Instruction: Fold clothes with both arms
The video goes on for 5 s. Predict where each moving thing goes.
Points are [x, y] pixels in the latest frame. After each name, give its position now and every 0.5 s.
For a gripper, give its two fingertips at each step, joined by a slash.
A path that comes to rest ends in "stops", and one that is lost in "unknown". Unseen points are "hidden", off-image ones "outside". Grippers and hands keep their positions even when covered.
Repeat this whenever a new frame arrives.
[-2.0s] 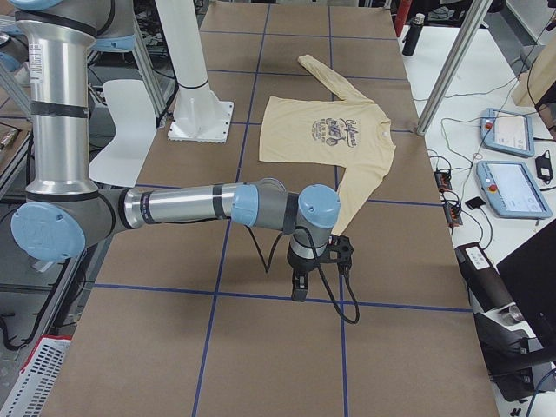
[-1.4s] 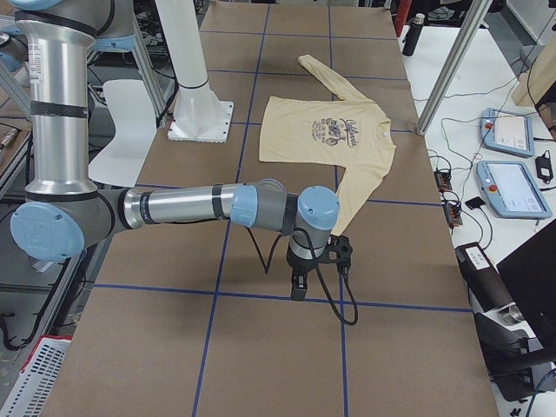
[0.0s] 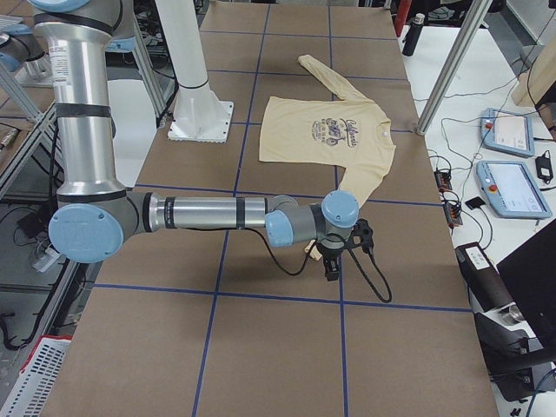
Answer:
robot's right gripper: [323, 245]/[328, 271] [318, 238]/[324, 261] [315, 240]/[321, 263] [315, 243]/[321, 264] [315, 245]/[319, 262] [314, 246]/[318, 263] [315, 249]/[317, 260] [317, 251]/[318, 252] [324, 232]/[324, 233] [350, 187]/[351, 189] [374, 122]/[374, 123]

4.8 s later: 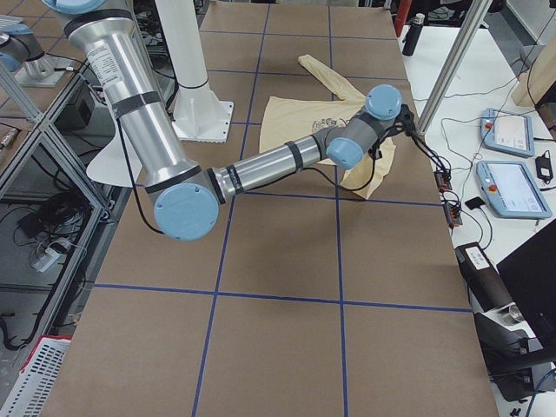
robot's left gripper: outside outside outside outside outside/[334, 0] outside/[334, 1] outside/[336, 1] [338, 3]/[338, 10] [323, 29]/[325, 35] [307, 50]/[310, 57] [304, 52]/[308, 59]
robot's right gripper: [366, 154]/[366, 155] [376, 96]/[376, 97] [370, 72]/[371, 73] [370, 83]/[370, 84] [364, 85]/[364, 86] [355, 77]/[360, 82] [353, 69]/[362, 82] [353, 73]/[359, 87] [348, 95]/[353, 110] [344, 123]/[349, 138] [337, 141]/[341, 158]

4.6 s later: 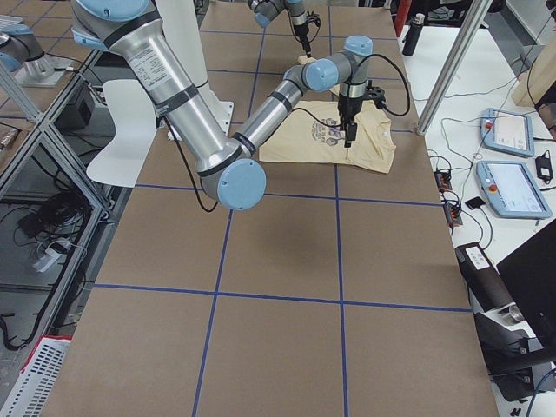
robot's left gripper: [306, 51]/[309, 58] [304, 52]/[308, 59] [304, 53]/[307, 61] [304, 54]/[307, 61] [304, 56]/[306, 61] [305, 57]/[306, 60] [305, 58]/[306, 60] [306, 59]/[306, 59] [307, 56]/[307, 56] [321, 40]/[321, 40] [338, 26]/[338, 26]
robot's right gripper: [343, 130]/[348, 145] [336, 142]/[340, 159] [335, 144]/[339, 161] [334, 144]/[339, 161] [334, 144]/[339, 161] [335, 144]/[339, 161] [334, 144]/[339, 161] [335, 144]/[339, 161] [333, 151]/[337, 168] [329, 168]/[335, 186] [313, 186]/[319, 206]

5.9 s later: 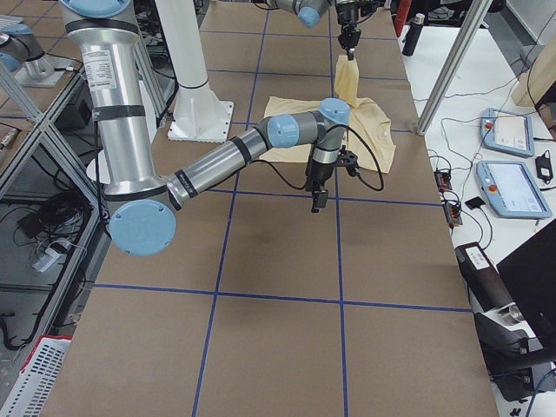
robot's left gripper: [351, 59]/[352, 59] [347, 88]/[347, 88] [343, 104]/[343, 104] [334, 116]/[334, 116] [332, 115]/[338, 114] [325, 104]/[331, 102] [313, 82]/[317, 83] [308, 68]/[311, 70] stops
robot's right gripper: [308, 192]/[314, 212] [309, 192]/[315, 211] [310, 194]/[315, 214] [311, 194]/[316, 214] [310, 192]/[315, 212] [314, 181]/[319, 202] [308, 152]/[311, 172] [286, 144]/[285, 162] [271, 147]/[270, 164] [267, 149]/[266, 164] [264, 152]/[264, 165]

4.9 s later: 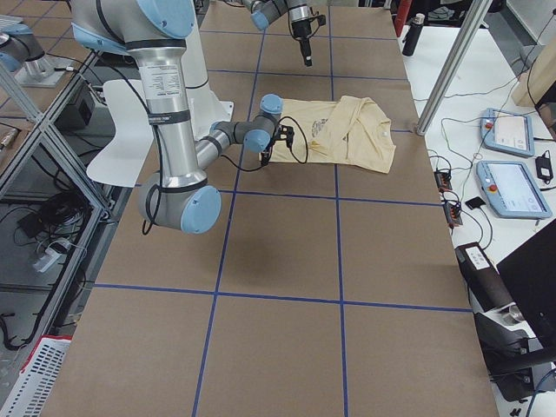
robot's left gripper: [308, 66]/[310, 67] [308, 66]/[310, 67] [308, 66]/[310, 67] [304, 69]/[306, 71] [284, 85]/[285, 90] [273, 91]/[274, 98] [273, 93]/[274, 100] [273, 96]/[274, 100] [272, 98]/[273, 101] [272, 99]/[272, 100] [273, 96]/[273, 96]
robot's right gripper: [264, 151]/[264, 165] [264, 155]/[263, 163] [263, 158]/[263, 158] [265, 155]/[265, 155] [268, 150]/[268, 151] [269, 148]/[269, 148] stops

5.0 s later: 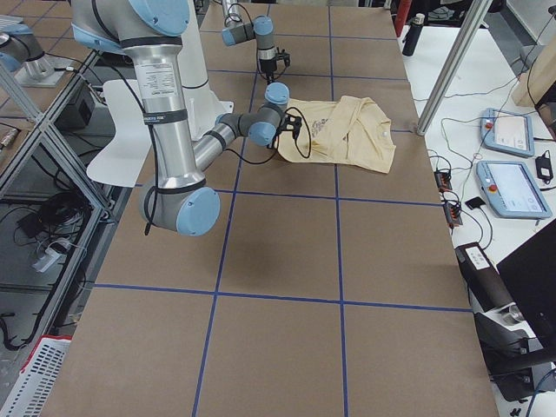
yellow long-sleeved shirt: [331, 132] [322, 131] [312, 129] [311, 129] [319, 129] [328, 130] [331, 131] stops
robot's left gripper: [273, 96]/[273, 96] [270, 87]/[270, 87] [254, 81]/[254, 81] [249, 79]/[249, 79] [283, 63]/[283, 63] [314, 65]/[314, 65] [332, 73]/[332, 73] [338, 81]/[338, 81] [341, 88]/[341, 89] [343, 93]/[343, 93] [344, 94]/[344, 94]
robot's right gripper: [271, 146]/[271, 146] [264, 147]/[264, 148] [246, 144]/[246, 145] [254, 139]/[254, 139] [286, 132]/[286, 133] [324, 130]/[324, 131] [346, 137]/[346, 138] [355, 139]/[355, 139] [352, 142]/[352, 142] [350, 144]/[350, 144] [354, 148]/[353, 148]

